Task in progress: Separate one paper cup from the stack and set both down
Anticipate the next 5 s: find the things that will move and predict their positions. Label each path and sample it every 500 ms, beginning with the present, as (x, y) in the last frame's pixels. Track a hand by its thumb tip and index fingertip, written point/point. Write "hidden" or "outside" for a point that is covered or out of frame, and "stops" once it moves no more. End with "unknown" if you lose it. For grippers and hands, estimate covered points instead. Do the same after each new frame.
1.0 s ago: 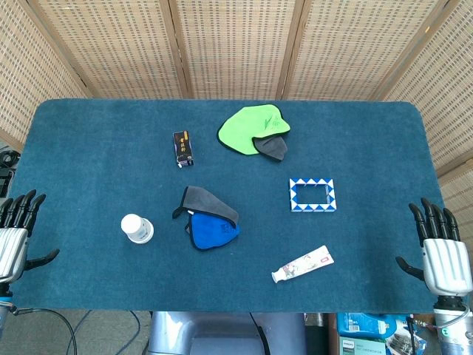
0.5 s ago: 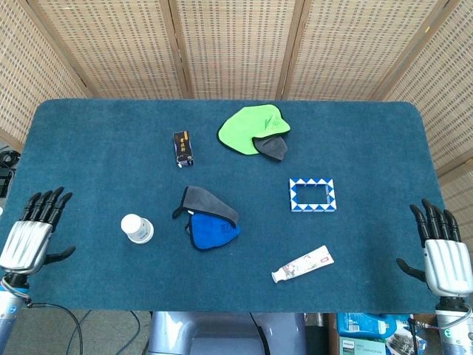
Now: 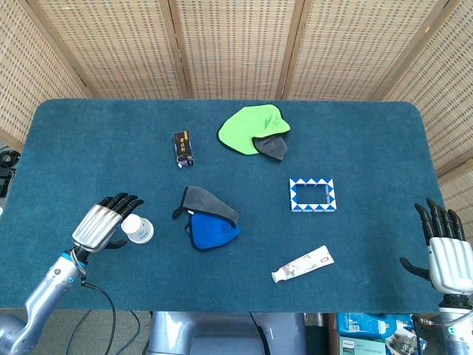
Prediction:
stack of white paper cups: (137, 229) (137, 229) (138, 224) (140, 217) (178, 199) (233, 187) (246, 186) (260, 193) (267, 198) (270, 200) (271, 200)
left robot hand: (126, 241)/(143, 201) (132, 240)/(144, 210) (134, 235)/(141, 210) (137, 227)/(138, 202) (169, 206)/(167, 182) (222, 190)/(223, 168) (236, 189)/(236, 169) (250, 195)/(251, 175) (257, 200)/(258, 180) (262, 201)/(262, 181) (263, 202)/(263, 182)
right robot hand: (401, 259)/(415, 205) (404, 258)/(421, 203) (404, 257)/(422, 203) (404, 257)/(422, 203) (388, 243)/(392, 193) (361, 223)/(352, 190) (345, 216)/(335, 187) (319, 212)/(305, 191) (299, 210)/(289, 191) (289, 211)/(278, 195) (289, 210)/(278, 196)

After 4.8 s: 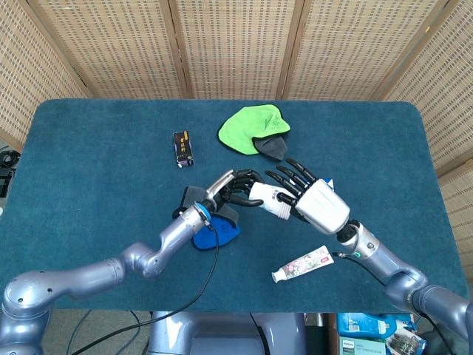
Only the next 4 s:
stack of white paper cups: (271, 200) (271, 200) (271, 201) (257, 191) (211, 178) (154, 173) (129, 187) (135, 197) (135, 197)
single white paper cup: hidden hidden hidden (290, 208) (304, 210) (323, 214) (330, 218) (340, 226) (340, 226)
left robot hand: (263, 202)/(263, 182) (263, 202)/(263, 183) (262, 203)/(263, 183) (250, 194)/(249, 175) (204, 182)/(203, 162) (149, 179)/(149, 157) (122, 194)/(125, 166) (108, 202)/(108, 150) (76, 210)/(60, 155)
right robot hand: (289, 210)/(278, 195) (289, 211)/(278, 197) (289, 211)/(278, 198) (302, 211)/(293, 200) (321, 212)/(313, 201) (334, 212)/(327, 201) (337, 214)/(326, 199) (354, 226)/(341, 190) (385, 247)/(401, 198)

